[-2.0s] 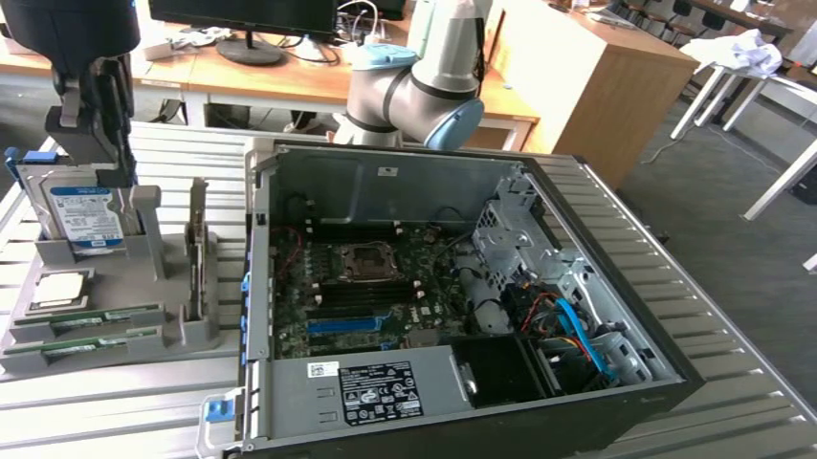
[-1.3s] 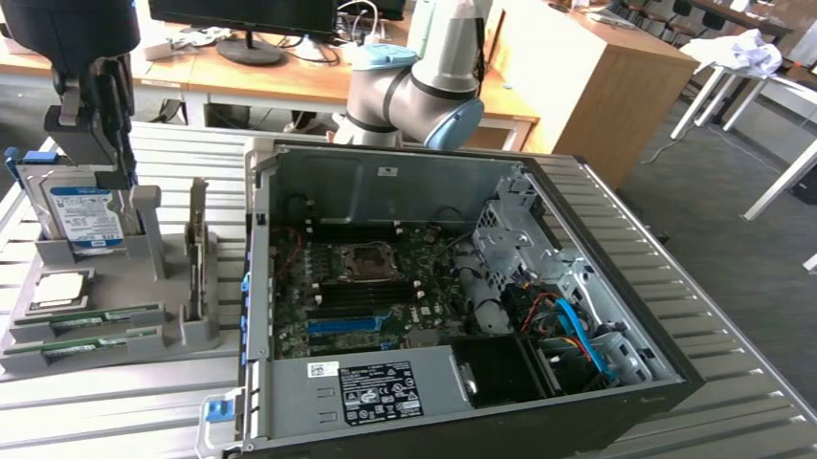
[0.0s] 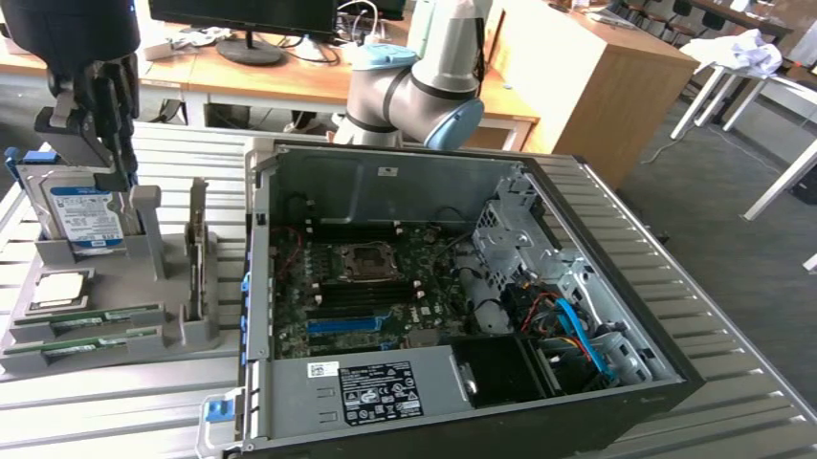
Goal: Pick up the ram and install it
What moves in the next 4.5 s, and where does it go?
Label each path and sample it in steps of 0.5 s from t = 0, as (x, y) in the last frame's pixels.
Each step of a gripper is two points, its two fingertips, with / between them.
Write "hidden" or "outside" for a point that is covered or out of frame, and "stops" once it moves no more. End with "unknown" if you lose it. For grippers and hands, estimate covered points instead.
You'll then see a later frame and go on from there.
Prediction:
gripper: (126, 172)/(117, 190) (125, 173)/(116, 190) (122, 174)/(113, 191) (119, 175)/(110, 192) (118, 175)/(108, 193) (117, 176)/(107, 194) (116, 177)/(106, 194) (113, 178)/(104, 196) (109, 179)/(99, 197) (104, 180)/(94, 198)

